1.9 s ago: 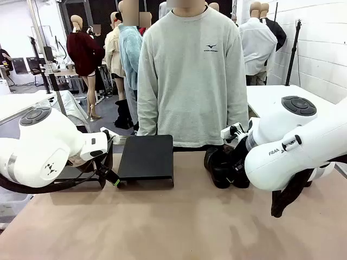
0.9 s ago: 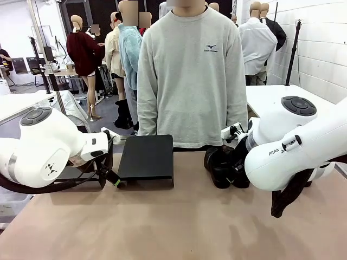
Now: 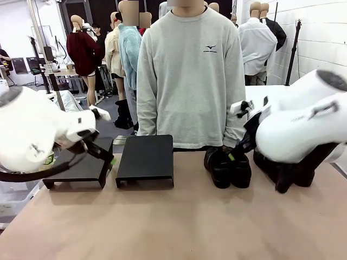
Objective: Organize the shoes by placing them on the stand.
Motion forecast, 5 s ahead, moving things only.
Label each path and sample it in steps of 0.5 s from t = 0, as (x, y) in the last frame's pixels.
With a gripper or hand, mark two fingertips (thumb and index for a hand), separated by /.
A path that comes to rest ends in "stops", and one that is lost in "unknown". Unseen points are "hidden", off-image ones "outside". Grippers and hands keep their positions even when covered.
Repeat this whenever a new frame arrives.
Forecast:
black leather shoe: (217, 167) (217, 167) (217, 167) (217, 167) (214, 163) (202, 144) (196, 123) (191, 112) stops
hand on the right: (224, 151)/(227, 155) (224, 150)/(227, 155) (224, 150)/(227, 155) (213, 143)/(213, 147) (205, 143)/(210, 147) (195, 126)/(199, 135) (199, 114)/(197, 125) (201, 108)/(196, 121) stops
robot's left gripper: (114, 162)/(98, 153) (84, 139)/(74, 134) (75, 129)/(65, 124) stops
robot's right gripper: (250, 146)/(231, 156) (274, 130)/(260, 133) (278, 129)/(265, 131) (279, 128)/(266, 130) (280, 128)/(266, 130) (280, 128)/(266, 130) (281, 127)/(267, 129) (287, 123)/(269, 125) (279, 137)/(261, 141) (278, 152)/(260, 157) (281, 161)/(262, 165)

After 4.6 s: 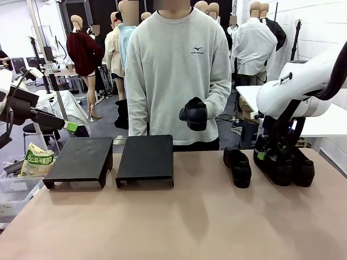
black leather shoe: (194, 114) (192, 113) (190, 111) (190, 109) (193, 108) (187, 106) (188, 110) (185, 104) (185, 105) (186, 99) (185, 92)
black loafer with paper stuffing: (273, 165) (273, 165) (273, 165) (273, 165) (273, 165) (273, 165) (273, 165) (274, 162) (280, 146) (283, 149) (281, 152)
red-brown shoe brush: hidden hidden (130, 112) (173, 93) (185, 94) (177, 89) (182, 92) (175, 89) (180, 90) (167, 87) (172, 91)
hand on the left: outside outside (135, 107)/(130, 110) (181, 82)/(184, 89) (193, 83)/(196, 91) (185, 77)/(183, 85) (192, 82)/(192, 90) (184, 77)/(182, 85) (191, 81)/(190, 88) (166, 73)/(164, 79) (174, 78)/(171, 83)
hand on the right: (202, 107)/(194, 120) (201, 107)/(195, 119) (200, 106)/(195, 118) (201, 104)/(196, 115) (203, 101)/(197, 112) (198, 98)/(192, 110) (199, 99)/(193, 110) (197, 97)/(191, 109) (196, 96)/(191, 109) (197, 93)/(192, 105) (197, 91)/(190, 102)
robot's right gripper: (279, 154)/(260, 159) (281, 162)/(262, 167) (280, 163)/(262, 167) (279, 162)/(261, 167) (281, 164)/(261, 168) (277, 166)/(260, 169) (272, 169)/(267, 171) (270, 169)/(269, 169) (273, 149)/(272, 149) (274, 150)/(272, 150) (275, 154)/(274, 154)

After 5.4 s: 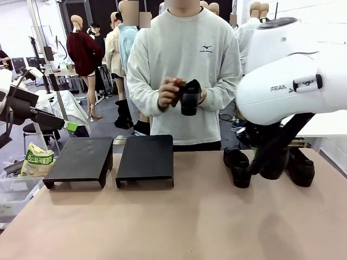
black leather shoe: (190, 97) (194, 107) (187, 98) hidden (186, 98) (187, 101) (183, 101) (182, 100) (185, 101) (184, 98) (182, 91)
black loafer with paper stuffing: (266, 153) (234, 177) (214, 199) (204, 210) (200, 219) (197, 222) stops
red-brown shoe brush: (176, 93) (184, 97) (170, 100) (179, 98) (169, 99) (180, 78) (192, 84) (183, 86) (175, 84) (191, 81) (180, 84)
hand on the left: (182, 80)/(179, 83) (188, 87)/(186, 91) (173, 86)/(167, 94) (184, 86)/(182, 92) (169, 92)/(165, 102) (183, 72)/(181, 78) (198, 78)/(196, 83) (189, 82)/(188, 88) (182, 79)/(181, 86) (197, 79)/(194, 82) (183, 81)/(182, 87)
hand on the right: (201, 93)/(195, 103) (205, 99)/(198, 110) outside outside (198, 94)/(192, 105) (200, 94)/(193, 106) (199, 93)/(191, 106) (198, 93)/(190, 105) outside (197, 95)/(191, 105) (197, 93)/(188, 101)
robot's left gripper: (75, 128)/(65, 123) (75, 128)/(65, 123) (75, 128)/(65, 123) (75, 128)/(65, 123) (75, 128)/(65, 123) (75, 128)/(65, 123) (75, 128)/(65, 123) (75, 128)/(65, 123) (75, 128)/(65, 123) (75, 128)/(65, 123) (91, 135)/(80, 128)
robot's right gripper: (259, 153)/(258, 154) (221, 177)/(219, 177) (200, 207)/(199, 207) (191, 216)/(190, 216) (189, 226)/(185, 226) (195, 224)/(176, 224) (199, 217)/(169, 218) (200, 217)/(170, 218) (214, 169)/(184, 174) (275, 172)/(246, 177) (292, 170)/(263, 175)

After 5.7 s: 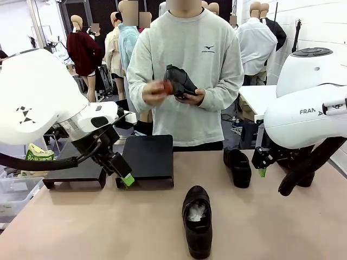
black leather shoe: (181, 82) (182, 82) (183, 83) (184, 85) (185, 86) (188, 86) (188, 84) (188, 82) (189, 83) (190, 83) (189, 81)
red-brown shoe brush: (164, 88) (165, 93) (166, 98) (166, 87) (163, 64) (172, 83) (180, 103) (172, 100) (162, 97) (147, 88) (150, 94)
hand on the left: (163, 83)/(165, 94) (164, 86)/(167, 96) (166, 89)/(169, 98) (164, 78)/(168, 86) (161, 58)/(166, 65) (167, 82)/(176, 89) (175, 103)/(185, 110) (168, 99)/(178, 105) (158, 95)/(169, 100) (142, 94)/(157, 92) (145, 97)/(160, 96)
hand on the right: (196, 91)/(183, 95) (197, 91)/(185, 95) (199, 92)/(187, 96) (200, 93)/(189, 97) (201, 93)/(189, 98) (202, 93)/(191, 98) (202, 92)/(191, 97) stops
robot's left gripper: (130, 183)/(114, 173) (131, 187)/(113, 176) (168, 206)/(142, 196) (182, 211)/(153, 206) (198, 214)/(168, 213) (196, 217)/(166, 216) (196, 217)/(167, 217) (199, 228)/(170, 227) (201, 235)/(176, 233) (196, 237)/(186, 236) (193, 237)/(192, 236)

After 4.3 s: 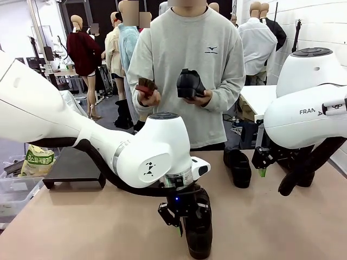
black leather shoe: (190, 84) (189, 82) (190, 84) (192, 93) (194, 102) (202, 108) (209, 112) (205, 108) (202, 108) (201, 109) (203, 119)
black loafer with paper stuffing: (197, 222) (202, 222) (185, 214) (138, 185) (90, 157) (73, 152) (65, 152) (60, 146) (60, 143) (65, 146) (66, 150)
red-brown shoe brush: (146, 87) (149, 90) (157, 96) (171, 90) (186, 85) (179, 92) (170, 100) hidden hidden hidden hidden
hand on the left: (141, 94)/(156, 93) (144, 94)/(159, 92) (153, 96)/(165, 99) (172, 87)/(175, 93) (190, 79)/(186, 88) (181, 87)/(182, 95) (168, 98)/(176, 103) outside outside outside outside
hand on the right: (204, 93)/(192, 97) (203, 91)/(192, 96) (204, 92)/(193, 97) (205, 95)/(197, 102) (207, 97)/(201, 106) (211, 98)/(200, 110) (215, 97)/(196, 113) (211, 97)/(191, 111) (208, 97)/(188, 111) (208, 97)/(187, 111) (209, 105)/(190, 114)
robot's left gripper: (197, 235)/(182, 234) (193, 236)/(190, 235) (189, 232)/(188, 232) (146, 204)/(145, 204) (76, 170)/(75, 170) (48, 165)/(47, 165) (49, 166)/(47, 166) (44, 158)/(43, 158) (47, 154)/(46, 154) (53, 158)/(52, 158) (55, 161)/(54, 161)

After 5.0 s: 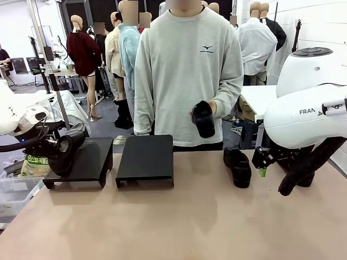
black leather shoe: (203, 119) (210, 154) (213, 167) stops
hand on the right: (209, 105)/(190, 114) (207, 136)/(212, 143) (209, 149)/(217, 152) (216, 150)/(222, 153) (223, 150)/(227, 155) (223, 150)/(227, 154) (219, 149)/(224, 152) (217, 148)/(221, 151) (217, 148)/(221, 151) (222, 146)/(220, 147) (228, 145)/(221, 147)
robot's left gripper: (55, 161)/(54, 161) (55, 162)/(54, 162) (58, 160)/(52, 161) (59, 155)/(43, 157) (57, 145)/(34, 147) (58, 147)/(36, 150) (58, 147)/(36, 149) (72, 127)/(51, 131) (87, 148)/(66, 153) (106, 167)/(82, 171) (103, 177)/(79, 181)

